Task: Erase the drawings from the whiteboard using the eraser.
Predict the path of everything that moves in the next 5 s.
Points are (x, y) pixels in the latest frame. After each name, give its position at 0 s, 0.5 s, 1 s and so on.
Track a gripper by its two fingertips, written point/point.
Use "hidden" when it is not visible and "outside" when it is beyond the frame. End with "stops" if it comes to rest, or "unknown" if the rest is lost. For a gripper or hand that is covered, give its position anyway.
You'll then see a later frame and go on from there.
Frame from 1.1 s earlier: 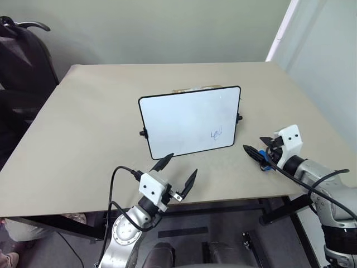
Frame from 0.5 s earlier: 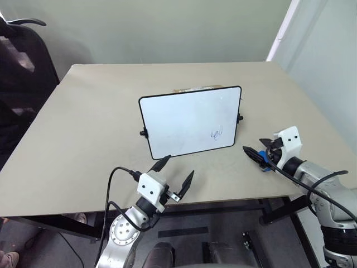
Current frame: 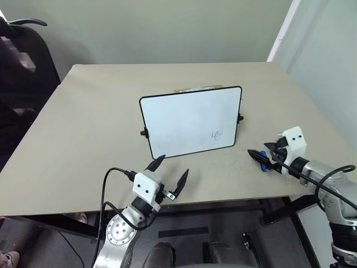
blue bone-shaped eraser: (264, 160) (264, 160) (264, 160) (264, 160) (258, 155) (232, 133) (221, 128) (219, 136) (216, 143) (221, 127) (215, 135)
right gripper: (248, 150)/(263, 143) (259, 154)/(272, 150) (257, 160)/(262, 158) (257, 160)/(261, 158) (254, 155)/(257, 153) (227, 133)/(232, 131) (217, 128)/(222, 125) (214, 136)/(219, 133) (212, 144)/(217, 141) (217, 127)/(222, 125) (211, 135)/(216, 133)

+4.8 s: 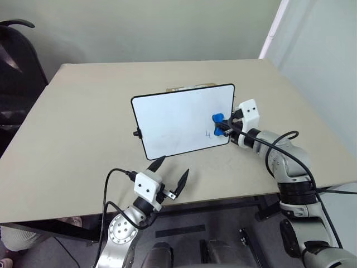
blue bone-shaped eraser: (220, 125) (211, 144) (211, 139) (206, 133) (212, 146) (219, 141) (219, 141) (218, 142) (220, 141) (206, 135) (222, 135)
right gripper: (215, 125)/(220, 122) (207, 145)/(212, 142) (207, 139)/(212, 137) (202, 134)/(207, 131) (209, 146)/(214, 144) (215, 141)/(220, 139) (215, 141)/(220, 138) (214, 142)/(219, 139) (216, 141)/(221, 138) (202, 135)/(207, 132) (218, 135)/(223, 133)

